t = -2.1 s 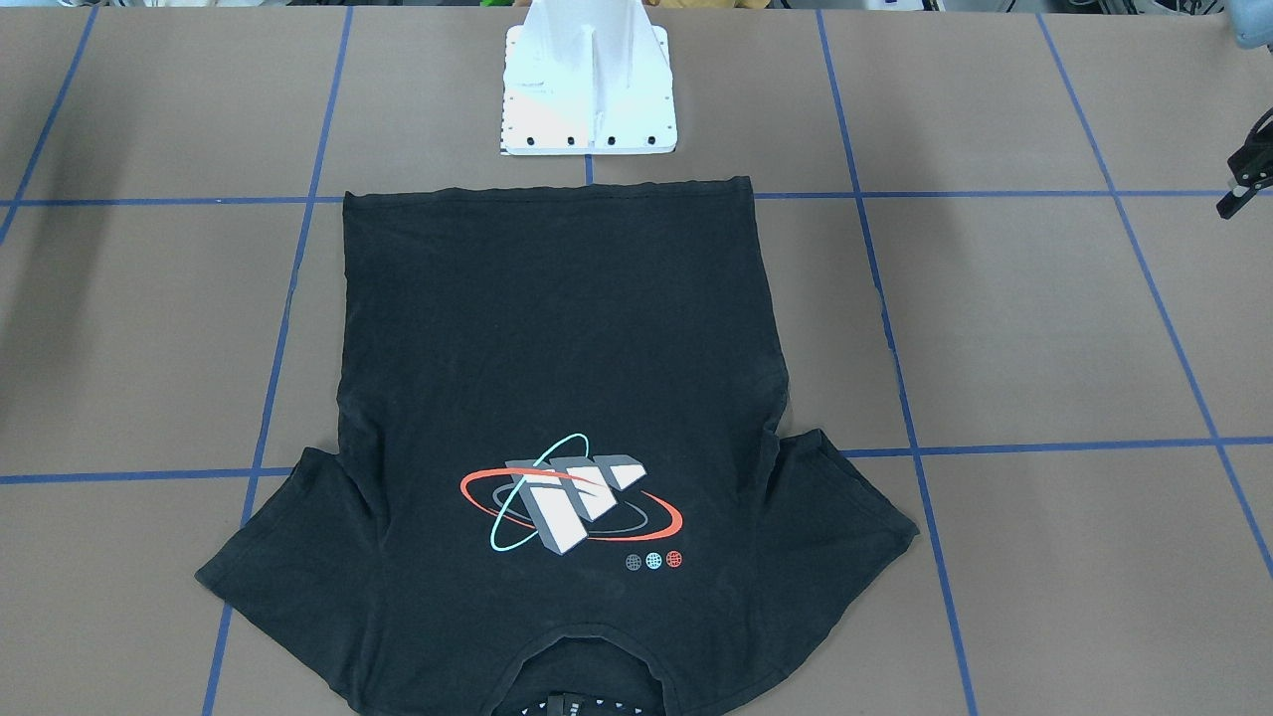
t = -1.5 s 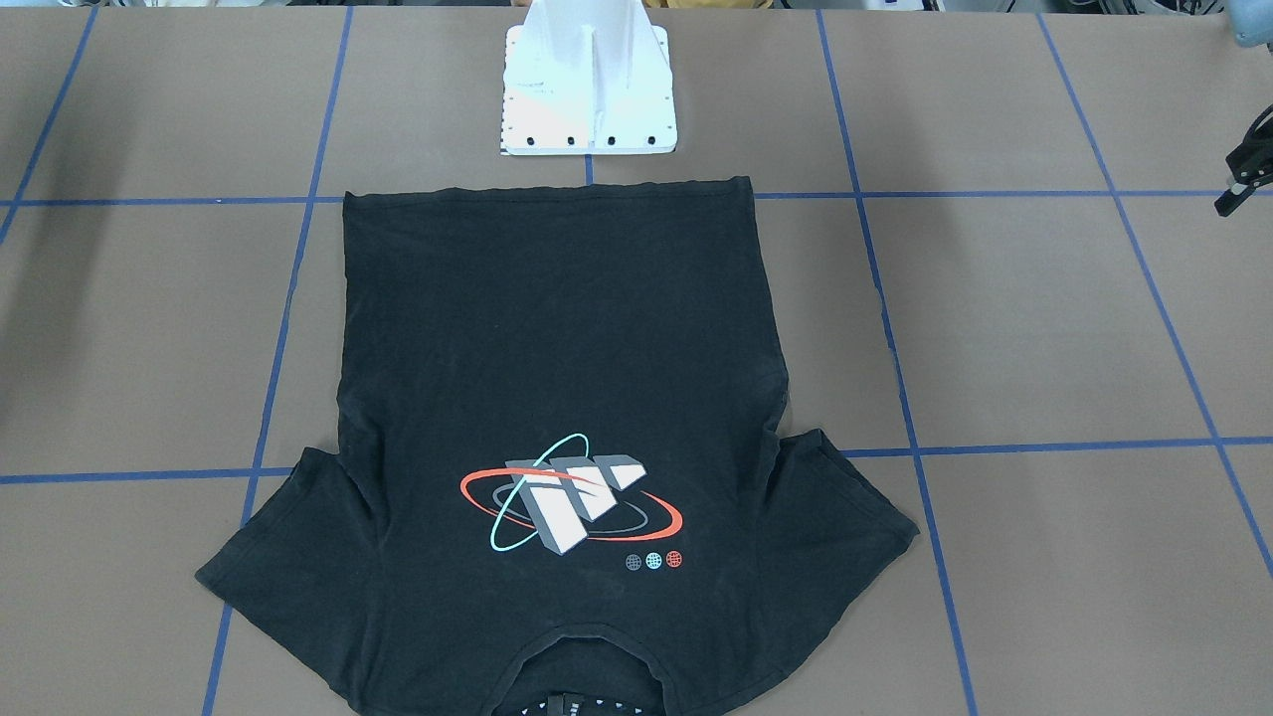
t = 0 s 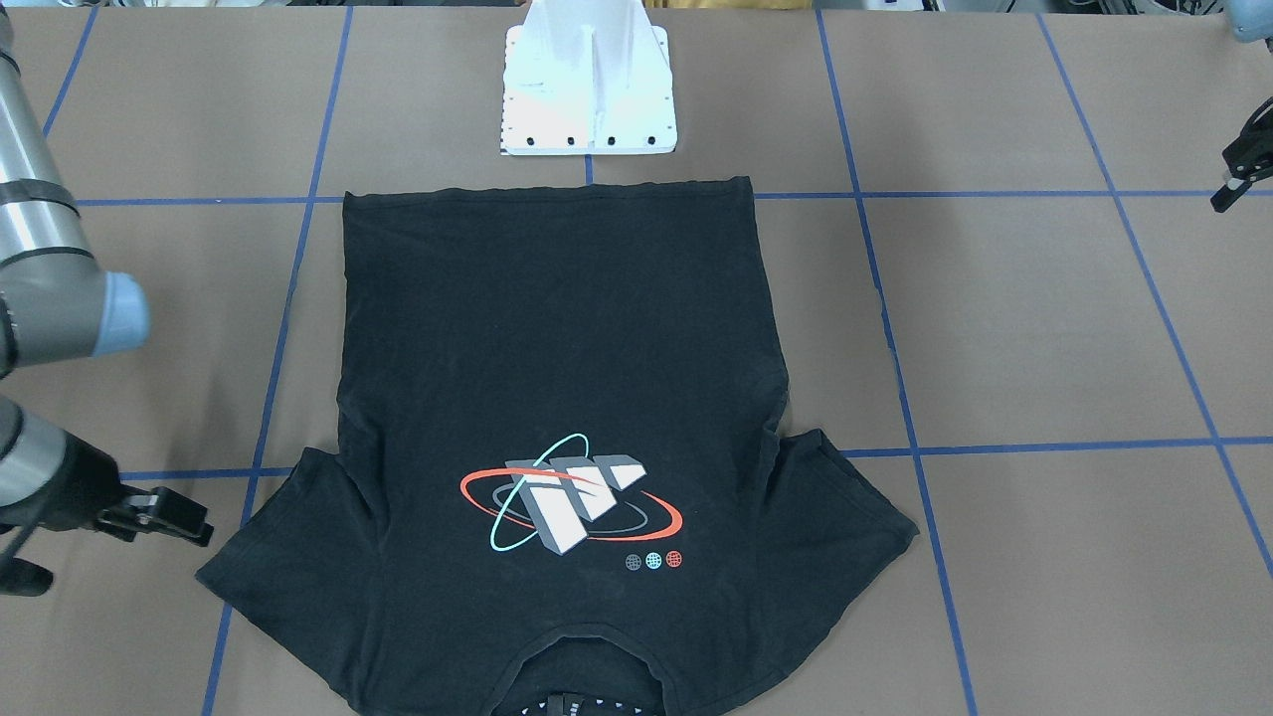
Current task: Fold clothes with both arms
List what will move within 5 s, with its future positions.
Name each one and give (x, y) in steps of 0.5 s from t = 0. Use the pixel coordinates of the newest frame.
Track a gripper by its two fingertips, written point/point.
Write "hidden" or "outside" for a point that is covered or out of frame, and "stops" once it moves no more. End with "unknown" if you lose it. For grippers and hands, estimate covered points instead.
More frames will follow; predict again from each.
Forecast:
robot's right gripper: (208, 538)/(139, 534) (235, 570)/(169, 565) (235, 586)/(175, 581) (226, 579)/(171, 574) (225, 579)/(183, 575) (219, 578)/(203, 577) (225, 576)/(224, 576) (334, 538)/(333, 538) (435, 533)/(434, 533) (448, 543)/(447, 543) (463, 549)/(462, 549)

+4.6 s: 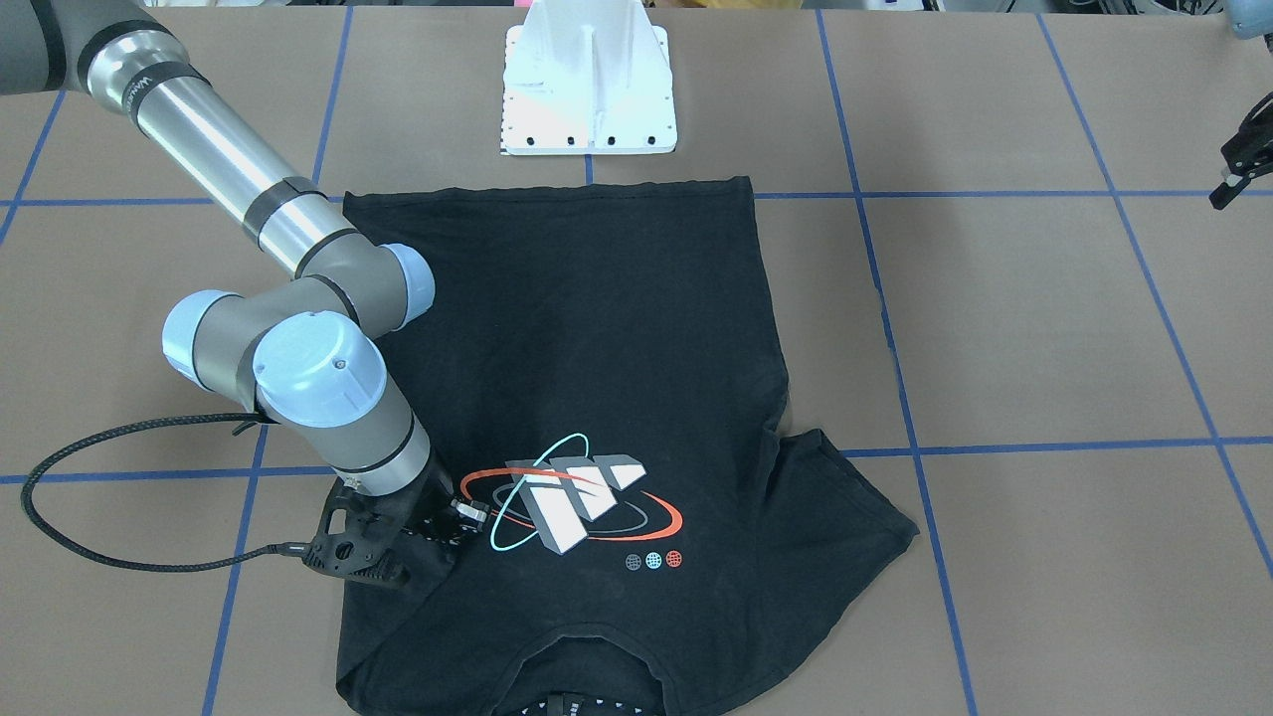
robot's left gripper: outside/(1216, 207) outside/(1216, 207) (1255, 251)/(1178, 224) (1083, 340)/(1011, 312) (998, 454)/(929, 434) (946, 496)/(887, 481) (933, 518)/(887, 508) (934, 531)/(890, 522) (933, 533)/(891, 525) (929, 531)/(892, 524) (921, 530)/(893, 524)
robot's right gripper: (454, 546)/(452, 546) (466, 549)/(463, 549) (496, 548)/(451, 539) (503, 478)/(430, 468) (413, 375)/(344, 371) (377, 347)/(310, 344) (372, 347)/(305, 344) (369, 346)/(302, 343) stops

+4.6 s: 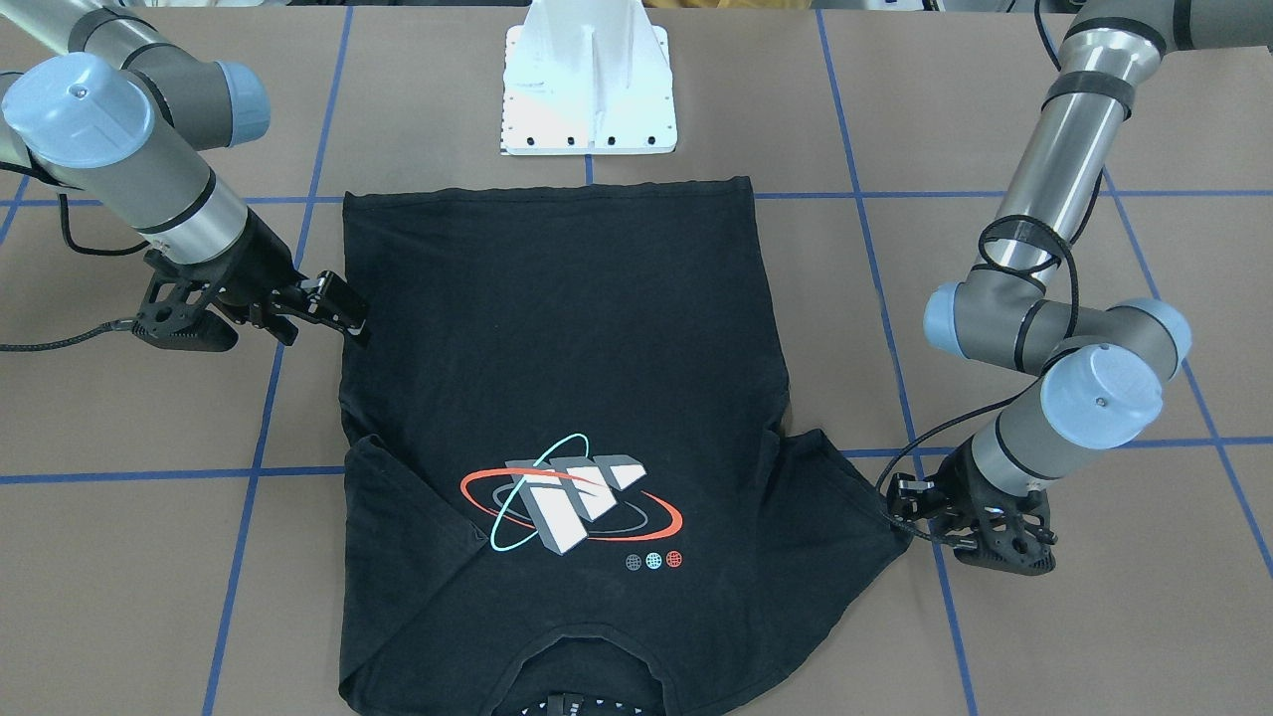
robot's left gripper: (929, 531)/(892, 524) (914, 529)/(899, 526) (906, 531)/(906, 531) (836, 510)/(836, 510) (742, 516)/(742, 516) (721, 545)/(720, 545) (710, 556)/(710, 556) (714, 545)/(672, 546) (713, 485)/(655, 482) (743, 392)/(688, 380) (729, 354)/(673, 338)
robot's right gripper: (364, 344)/(297, 341) (360, 344)/(293, 340) (358, 343)/(291, 340) (338, 337)/(272, 333) (322, 337)/(256, 332) (315, 336)/(249, 331) (313, 338)/(248, 332) (312, 340)/(247, 333) (330, 315)/(274, 296) (368, 245)/(319, 221) (373, 220)/(330, 197)

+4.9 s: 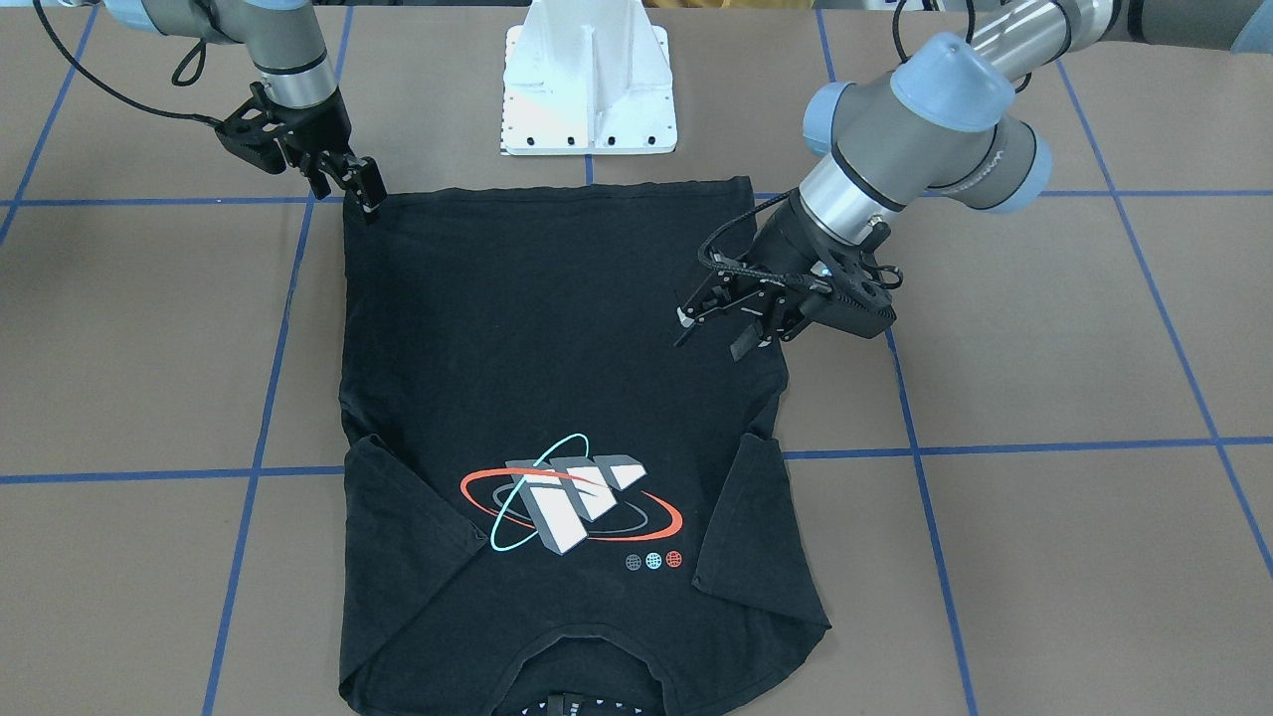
robot's left gripper: (732, 357)/(676, 342) (729, 355)/(672, 340) (728, 356)/(672, 341) (728, 357)/(672, 342) (728, 357)/(672, 342) (729, 357)/(673, 342) (729, 357)/(673, 343) (729, 358)/(673, 344) (730, 358)/(674, 344) (732, 355)/(677, 343) (726, 299)/(678, 297)
robot's right gripper: (371, 224)/(327, 200) (376, 211)/(337, 191) (373, 203)/(335, 184) (368, 200)/(336, 184) (368, 199)/(336, 183) (366, 198)/(339, 185) (366, 200)/(339, 187) (363, 203)/(338, 190) (355, 200)/(347, 196) (352, 197)/(351, 197) (352, 186)/(352, 186)

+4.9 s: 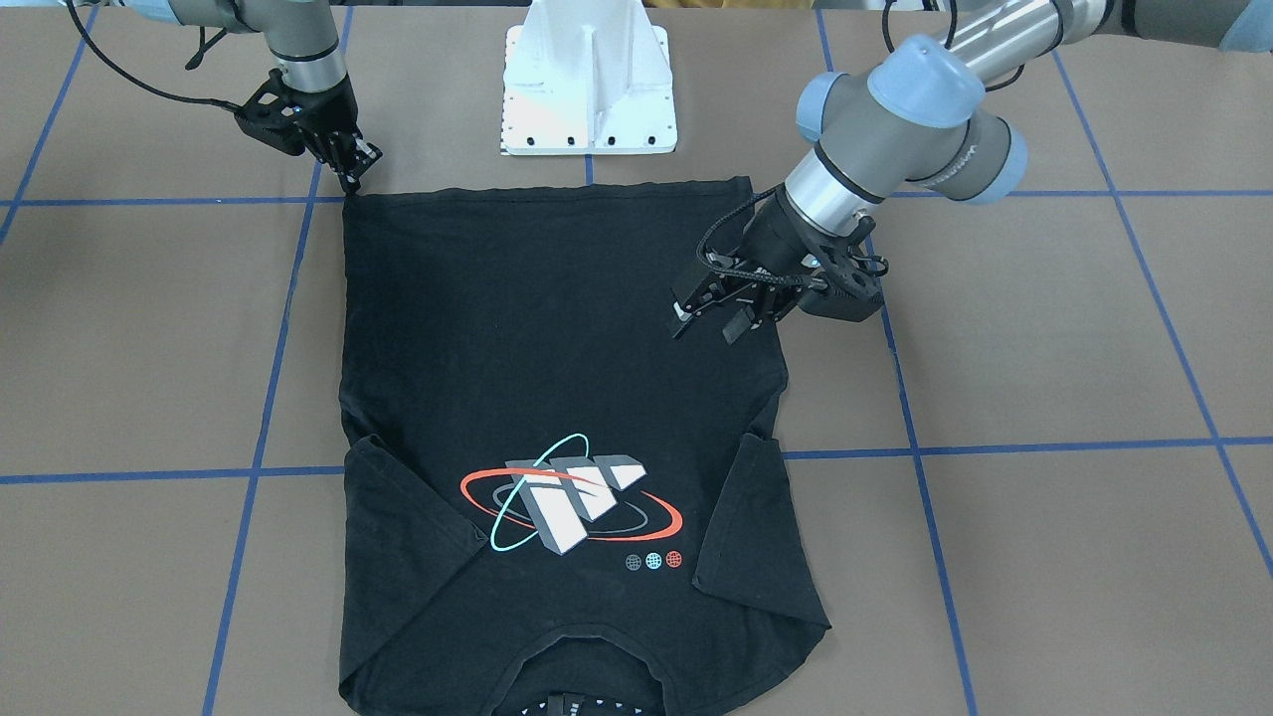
black printed T-shirt: (567, 457) (560, 450) (553, 442) (549, 438) (549, 438) (549, 438) (549, 438) (549, 438) (549, 438) (549, 438) (548, 422)
robot's left gripper: (724, 320)/(674, 316) (734, 222)/(681, 226) (768, 183)/(716, 192) (768, 173)/(727, 184) (756, 173)/(723, 182) (749, 175)/(724, 182) (746, 177)/(728, 181) (746, 174)/(728, 179) (747, 172)/(729, 177) (740, 173)/(736, 174) (743, 150)/(742, 150)
robot's right gripper: (354, 189)/(353, 189) (351, 173)/(351, 173) (344, 161)/(344, 161) (341, 158)/(340, 158) (341, 157)/(341, 157) (341, 157)/(341, 157) (341, 157)/(341, 157) (341, 156)/(341, 156) (342, 155)/(342, 155) (341, 155)/(341, 155) (337, 146)/(337, 145)

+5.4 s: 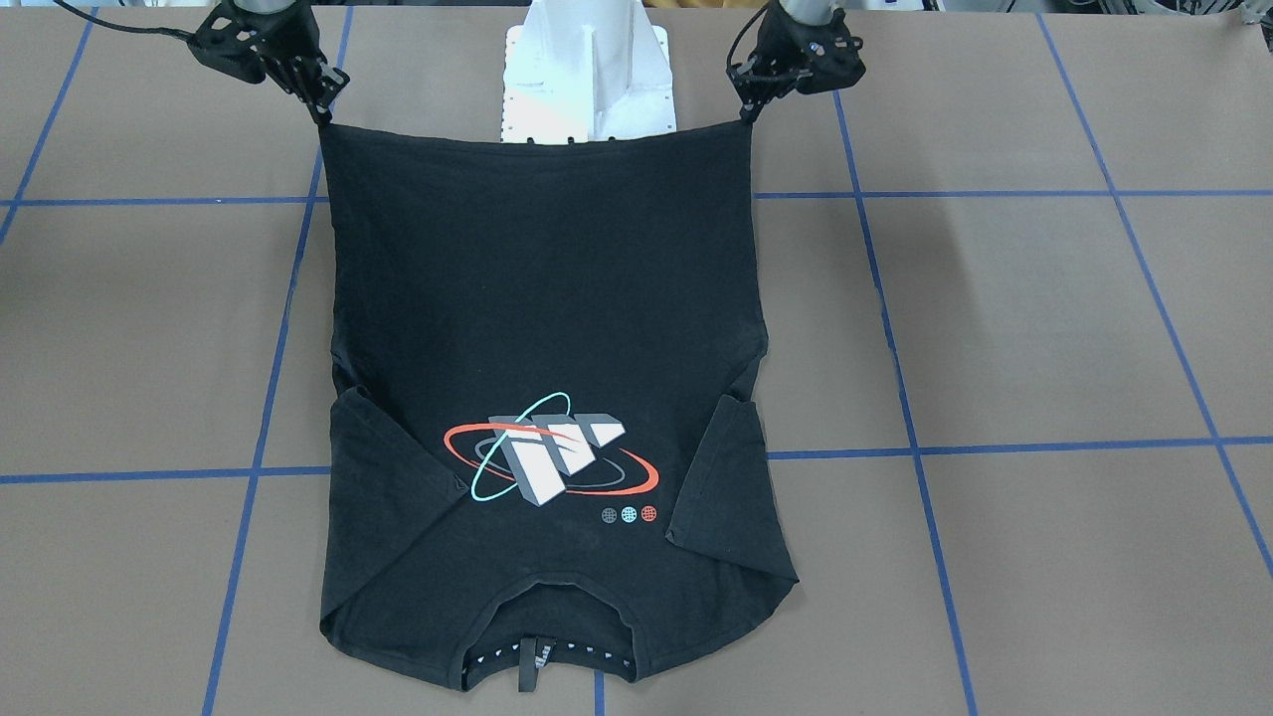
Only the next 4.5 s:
black printed T-shirt: (547, 404) (545, 395) (547, 423) (549, 456) (553, 481) (558, 492) stops
robot's left gripper: (742, 98)/(741, 98) (734, 138)/(733, 138) (794, 250)/(793, 250) (819, 330)/(818, 331) (817, 402)/(816, 403) (822, 490)/(822, 491) (838, 534)/(833, 536) (864, 546)/(828, 560) (853, 538)/(815, 551) (854, 533)/(815, 547)
robot's right gripper: (323, 111)/(323, 111) (315, 117)/(315, 117) (321, 188)/(321, 187) (263, 292)/(263, 291) (273, 427)/(273, 427) (285, 529)/(285, 529) (313, 562)/(296, 550) (340, 552)/(278, 511) (326, 417)/(281, 379) (354, 383)/(321, 351)

